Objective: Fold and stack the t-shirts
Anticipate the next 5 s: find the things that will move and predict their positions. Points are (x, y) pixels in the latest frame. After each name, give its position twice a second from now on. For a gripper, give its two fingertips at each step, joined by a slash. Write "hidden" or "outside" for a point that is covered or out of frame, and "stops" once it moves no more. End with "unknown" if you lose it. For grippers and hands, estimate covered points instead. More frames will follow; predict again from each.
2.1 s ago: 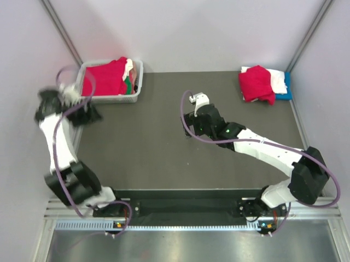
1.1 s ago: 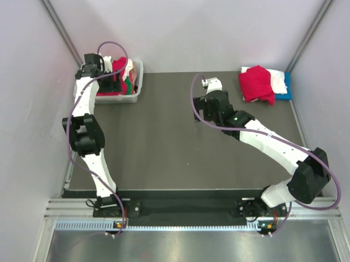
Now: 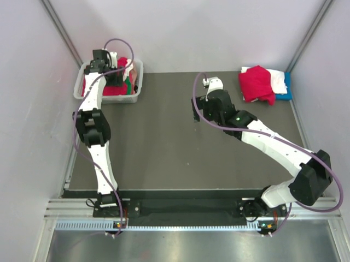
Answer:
red t-shirt: (104, 79) (104, 79) (104, 79) (106, 76) (137, 84) (140, 103) (161, 123) (168, 149) stops
robot's left gripper: (109, 86)/(121, 86) (109, 92)/(125, 93) (116, 93)/(116, 93) (116, 87)/(116, 87) (116, 63)/(116, 63) (124, 86)/(124, 86) (152, 95)/(152, 95) (160, 121)/(169, 135) (152, 131)/(162, 144) (147, 155)/(155, 168) (146, 162)/(152, 175)
robot's right gripper: (195, 111)/(214, 107) (195, 110)/(215, 106) (194, 111)/(214, 106) (194, 111)/(214, 107) (194, 113)/(214, 109) (204, 104)/(225, 101) (210, 97)/(233, 95) (211, 93)/(234, 91) (208, 96)/(230, 93) (207, 99)/(229, 97) (204, 100)/(226, 97)

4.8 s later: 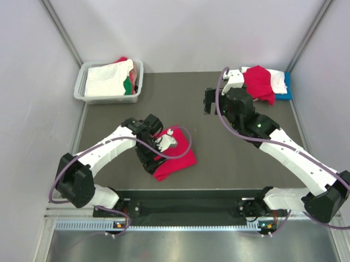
red t-shirt: (168, 151) (168, 151) (168, 151) (168, 151) (168, 151) (167, 141) (164, 125) (160, 130) (156, 133) stops
robot's left gripper: (146, 161)/(153, 174) (147, 164)/(153, 176) (153, 162)/(159, 175) (157, 165)/(161, 177) (154, 166)/(157, 176) (159, 159)/(159, 159) (127, 101)/(127, 101) (124, 120)/(137, 128) (151, 136)/(160, 146) (148, 131)/(158, 140) (150, 133)/(159, 142)
robot's right gripper: (205, 100)/(227, 97) (204, 100)/(225, 97) (204, 100)/(225, 97) (206, 99)/(228, 96) (207, 98)/(229, 96) (207, 98)/(228, 96) (205, 98)/(227, 96) (205, 98)/(227, 96) (203, 109)/(223, 106) stops

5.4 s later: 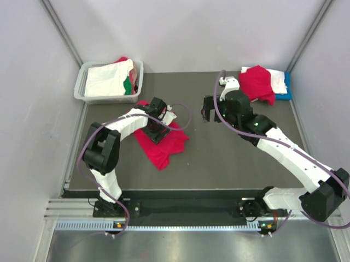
red t-shirt: (156, 133) (156, 133) (156, 133) (154, 131) (146, 126) (139, 132) stops
robot's left gripper: (149, 136)/(157, 144) (152, 134)/(156, 138) (155, 136)/(159, 140) (155, 137)/(155, 137) (95, 100)/(95, 100) (75, 124)/(93, 126) (108, 123)/(124, 128) (107, 125)/(123, 129) (107, 128)/(123, 132) stops
robot's right gripper: (202, 110)/(223, 107) (202, 111)/(222, 108) (202, 111)/(222, 108) (202, 111)/(222, 108) (201, 112)/(220, 108) (195, 117)/(214, 113) (177, 143)/(193, 135) (170, 146)/(185, 138) (170, 135)/(185, 129) (174, 139)/(188, 134) (174, 138)/(186, 134)

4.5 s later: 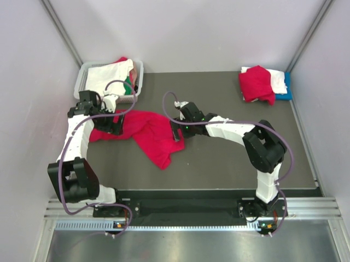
red t-shirt: (141, 133) (141, 133) (149, 131) (163, 129) (177, 127) (181, 126) (178, 131) (179, 136) stops
robot's right gripper: (174, 138)/(188, 133) (174, 139)/(186, 134) (176, 138)/(181, 136) (184, 132)/(184, 131) (229, 112)/(229, 112) (222, 128)/(222, 128) (220, 151)/(223, 150) (211, 145)/(228, 142) (210, 149)/(224, 146) (212, 166)/(224, 164) (217, 164)/(217, 164)

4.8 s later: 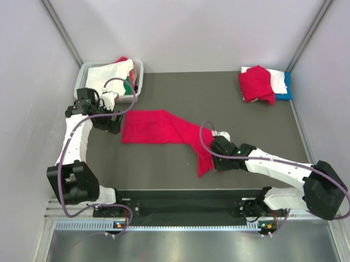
red t-shirt: (180, 137) (184, 136) (188, 135) (191, 134) (195, 132) (196, 131) (196, 131) (196, 131) (197, 134) (198, 138) (199, 139)
robot's left gripper: (103, 125)/(119, 130) (103, 125)/(119, 131) (103, 126)/(119, 132) (104, 129)/(121, 135) (105, 130)/(121, 135) (107, 131)/(123, 136) (107, 131)/(123, 136) (117, 131)/(132, 136) (119, 128)/(134, 132) (120, 123)/(135, 129) (126, 125)/(140, 130)
robot's right gripper: (215, 167)/(221, 166) (219, 146)/(220, 146) (233, 117)/(233, 117) (250, 103)/(250, 103) (229, 114)/(247, 116) (206, 142)/(225, 138) (201, 161)/(213, 157) (207, 160)/(207, 160) (219, 179)/(219, 179) (228, 184)/(230, 184) (208, 167)/(210, 166)

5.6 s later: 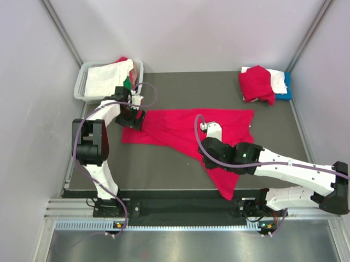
robot's left gripper: (127, 126)/(141, 131) (128, 126)/(141, 130) (135, 127)/(135, 127) (129, 122)/(129, 122) (121, 151)/(131, 161) (121, 143)/(133, 150) (120, 125)/(133, 130) (120, 126)/(133, 130) (120, 126)/(133, 130) (123, 129)/(137, 133) (123, 138)/(136, 141)
robot's right gripper: (203, 159)/(206, 158) (203, 159)/(206, 158) (202, 159)/(205, 159) (208, 152)/(209, 152) (219, 138)/(222, 138) (212, 142)/(214, 142) (203, 133)/(208, 133) (205, 135)/(209, 135) (207, 137)/(211, 137) (207, 142)/(210, 142) (207, 142)/(210, 142)

